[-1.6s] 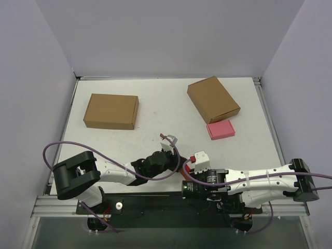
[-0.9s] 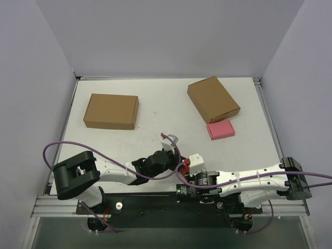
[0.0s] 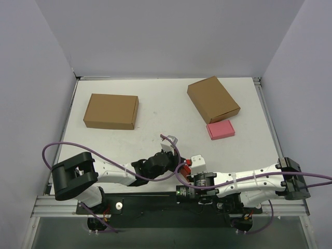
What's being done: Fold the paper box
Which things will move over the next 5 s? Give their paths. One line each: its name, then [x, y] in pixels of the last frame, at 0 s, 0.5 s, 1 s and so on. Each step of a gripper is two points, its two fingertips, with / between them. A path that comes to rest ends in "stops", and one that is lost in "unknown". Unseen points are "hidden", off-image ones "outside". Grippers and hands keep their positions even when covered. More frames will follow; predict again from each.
red paper box: [185, 172] [185, 171] [185, 171] [188, 172] [191, 172] [194, 172] [195, 171] [193, 171] [190, 170] stops
left gripper: [185, 164]/[182, 169] [185, 165]/[182, 169] [185, 165]/[182, 170] [186, 166]/[183, 171] [188, 166]/[185, 172] [190, 166]/[188, 172] [191, 166]/[189, 172] [189, 165]/[187, 171] [187, 165]/[185, 171] [182, 160]/[177, 169] [178, 157]/[171, 168]
right gripper: [188, 174]/[184, 179] [187, 174]/[183, 179] [187, 174]/[182, 178] [191, 173]/[187, 178] [196, 172]/[193, 178] [200, 171]/[198, 177] [203, 170]/[201, 176] [197, 169]/[195, 175] [192, 167]/[189, 173] [195, 169]/[193, 175] [198, 170]/[196, 176]

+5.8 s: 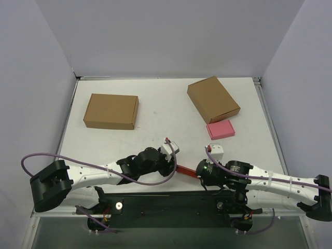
red paper box: [189, 172] [190, 170] [192, 169] [193, 168] [195, 167] [198, 167] [199, 166] [201, 166] stops
left gripper: [178, 166]/[175, 170] [180, 163]/[177, 168] [183, 160]/[180, 166] [186, 159]/[183, 165] [190, 160]/[187, 164] [194, 160]/[190, 165] [195, 160]/[192, 165] [197, 160]/[194, 165] stops
right gripper: [198, 172]/[196, 177] [201, 170]/[199, 176] [205, 169]/[203, 175] [207, 168]/[205, 173] [207, 168]/[206, 171] [210, 166]/[209, 170] [212, 165]/[211, 169] [213, 164]/[212, 168] [214, 163]/[213, 167] stops

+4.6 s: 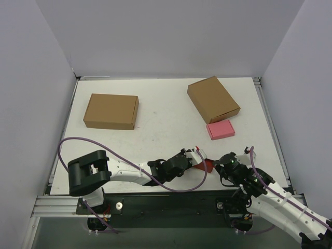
red paper box: [202, 164] [203, 164] [204, 165] [206, 166] [208, 167] [208, 168] [207, 168] [195, 166] [188, 165] [186, 164] [185, 164]
left gripper: [198, 160]/[195, 164] [199, 160]/[196, 164] [201, 160]/[198, 164] [202, 160]/[199, 165] [203, 160]/[200, 165] [204, 161]/[200, 166] [203, 161]/[200, 166] [191, 161]/[188, 166] [183, 159]/[179, 166] [178, 154]/[173, 164] [177, 153]/[171, 162]
right gripper: [214, 162]/[213, 166] [215, 161]/[214, 165] [217, 163]/[215, 167] [219, 164]/[217, 169] [221, 166]/[219, 171] [220, 165]/[218, 172] [216, 163]/[215, 171] [204, 162]/[203, 169] [195, 161]/[196, 167] [192, 160]/[194, 166] [190, 159]/[193, 166]

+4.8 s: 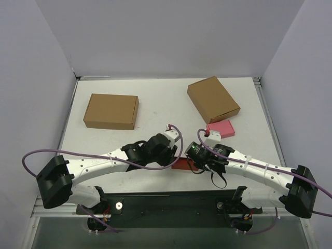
left gripper: [177, 151]/[171, 163] [176, 154]/[171, 162] [175, 156]/[172, 161] [176, 158]/[172, 163] [177, 161]/[173, 166] [179, 163]/[175, 168] [182, 163]/[179, 169] [184, 164]/[181, 170] stops

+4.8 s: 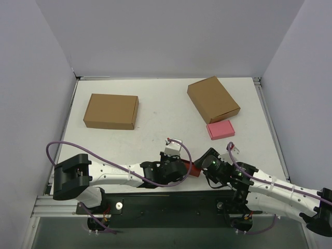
red paper box: [189, 168] [188, 167] [186, 166] [184, 159] [182, 157] [182, 157] [182, 157] [182, 158] [183, 159] [185, 166] [185, 170]
left gripper: [185, 164]/[182, 171] [184, 164]/[181, 171] [181, 164]/[179, 170] [175, 158]/[173, 165] [171, 151]/[168, 159] [172, 147]/[169, 154] [174, 146]/[170, 150] [172, 147]/[168, 153] [172, 151]/[167, 159] [175, 155]/[171, 161] [177, 157]/[172, 162]
right gripper: [195, 163]/[198, 168] [195, 164]/[198, 168] [195, 164]/[198, 168] [195, 164]/[198, 168] [195, 164]/[197, 168] [195, 164]/[197, 168] [195, 164]/[197, 168] [196, 164]/[198, 168] [199, 164]/[200, 168] [198, 160]/[198, 170] [194, 163]/[196, 178]

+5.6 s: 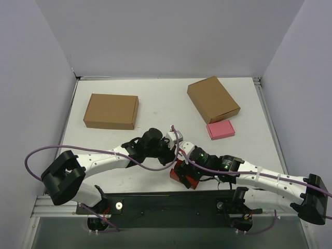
left gripper: [177, 159]/[172, 163] [175, 157]/[170, 161] [173, 155]/[168, 159] [173, 157]/[168, 161] [174, 158]/[169, 162] [175, 159]/[171, 164] [176, 159]/[171, 164] [174, 161]/[170, 167] [173, 162]/[169, 169] stops

